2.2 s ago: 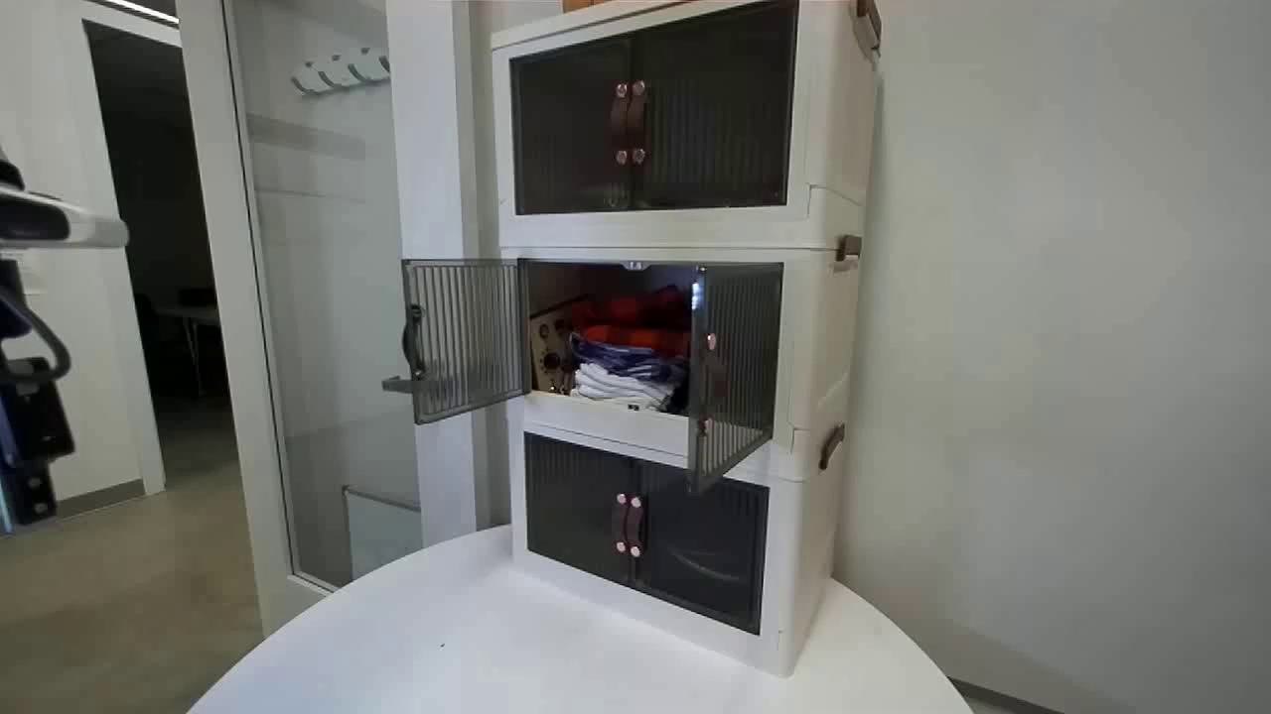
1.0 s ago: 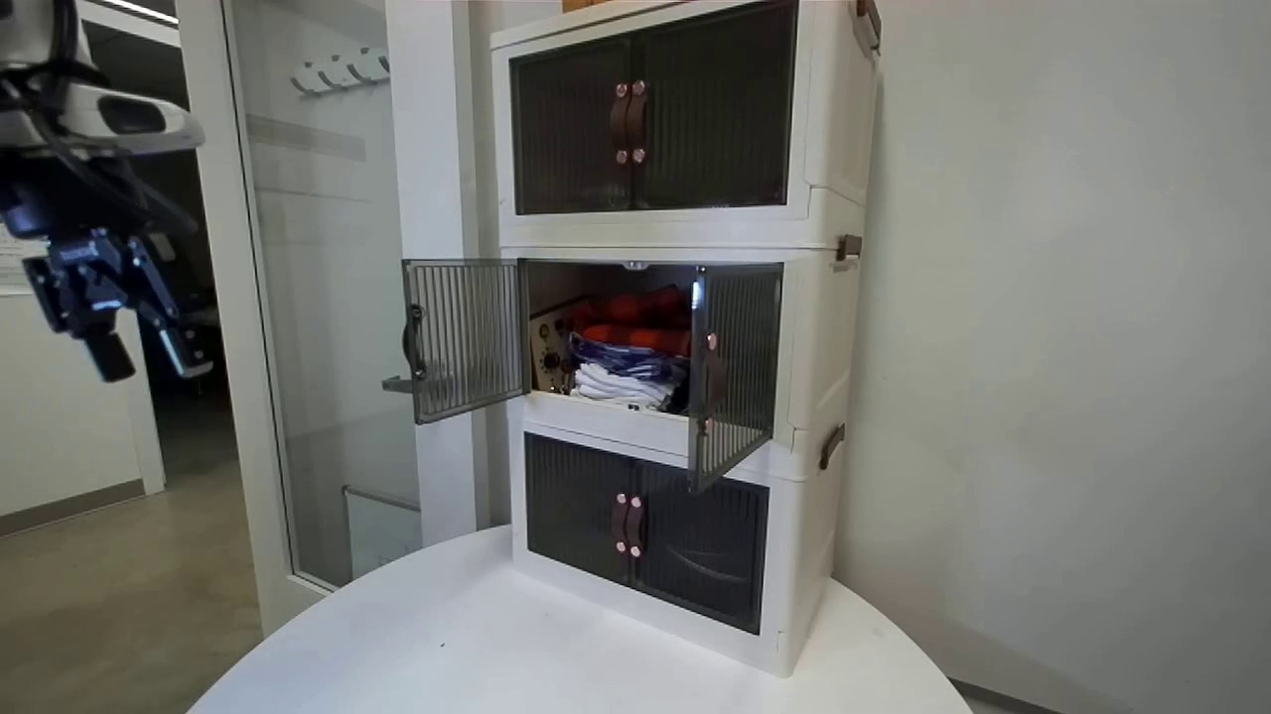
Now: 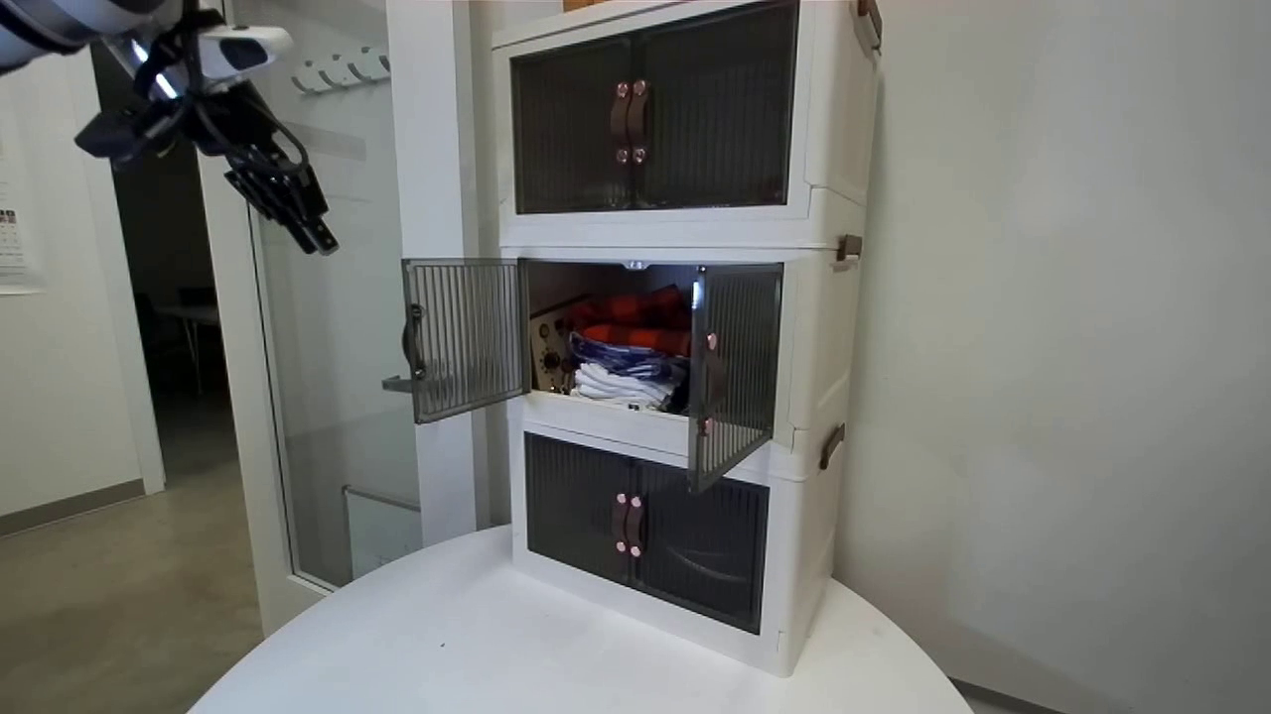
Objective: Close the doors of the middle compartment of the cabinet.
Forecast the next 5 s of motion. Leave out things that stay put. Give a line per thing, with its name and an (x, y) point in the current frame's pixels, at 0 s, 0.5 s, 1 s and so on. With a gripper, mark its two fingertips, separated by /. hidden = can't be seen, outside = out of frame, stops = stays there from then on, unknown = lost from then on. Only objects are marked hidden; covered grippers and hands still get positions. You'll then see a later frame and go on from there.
ribbed translucent cabinet door with brown handle: (467, 337) (467, 337) (467, 337) (480, 339) (500, 339) (524, 339) (549, 338) (567, 334) stops
gripper: (337, 250)/(319, 248) (383, 260)/(382, 260) (420, 274)/(420, 274) (430, 320)/(430, 320) (476, 325)/(476, 325) (515, 322)/(515, 323) (562, 312)/(562, 312) (588, 311)/(588, 312) (576, 315)/(576, 315) (578, 322)/(578, 322) (545, 333)/(529, 332)

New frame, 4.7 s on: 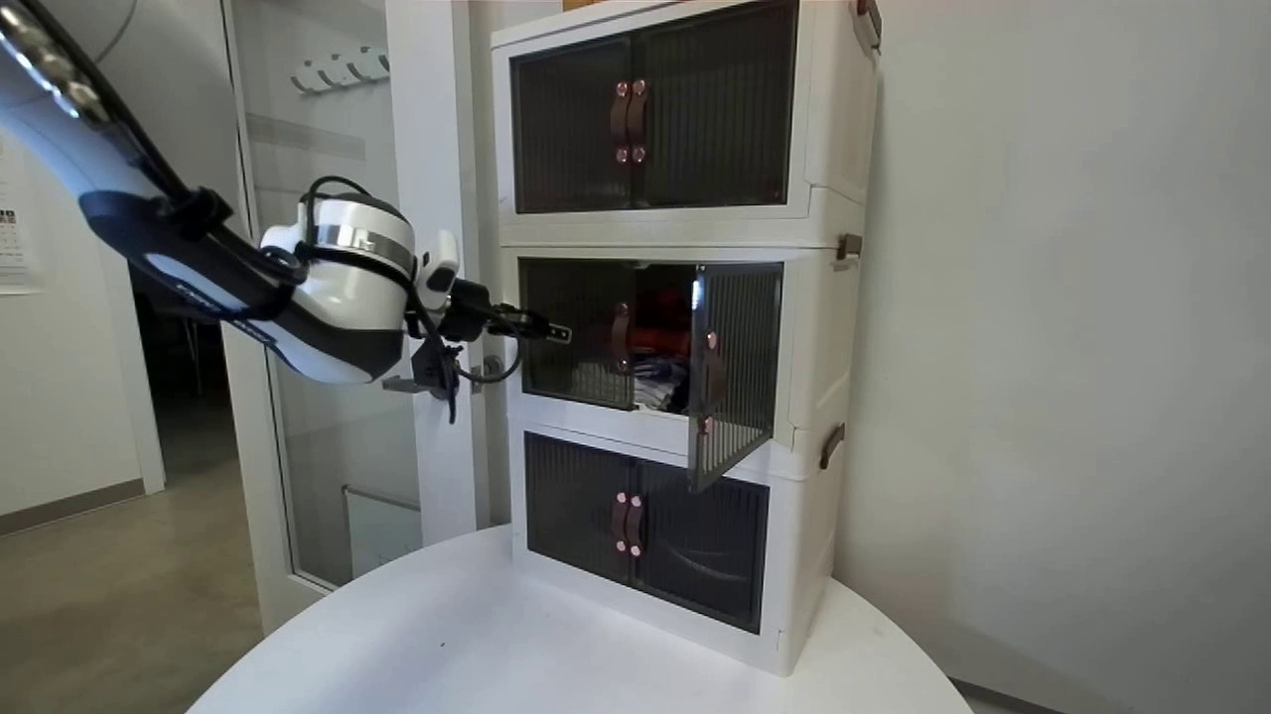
ribbed translucent cabinet door with brown handle: (737, 367) (737, 367) (737, 367) (737, 367) (737, 367) (737, 367) (737, 367) (737, 367) (728, 364) (710, 358) (695, 353)
gripper: (569, 336)/(565, 336) (520, 322)/(493, 321) (442, 365)/(397, 364) (469, 313)/(415, 346) (532, 191)/(474, 237) (702, 151)/(637, 186) (784, 225)/(725, 232) (807, 301)/(779, 296) (803, 316)/(802, 316) (740, 346)/(739, 346) (686, 332)/(686, 332)

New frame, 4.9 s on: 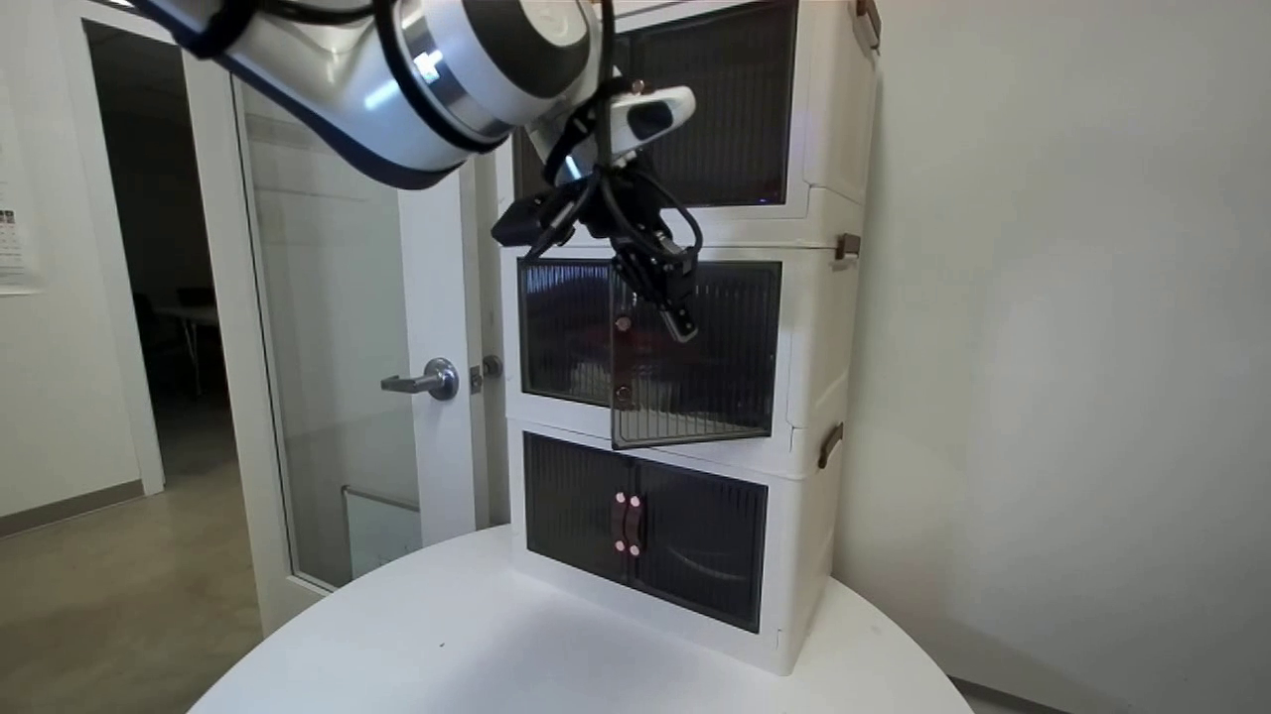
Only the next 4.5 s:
gripper: (692, 340)/(692, 340) (643, 295)/(643, 295) (634, 305)/(633, 305) (680, 286)/(679, 285) (686, 316)/(686, 316) (686, 310)/(686, 309) (688, 329)/(688, 329) (670, 347)/(649, 346) (631, 389)/(582, 391) (569, 307)/(514, 349)

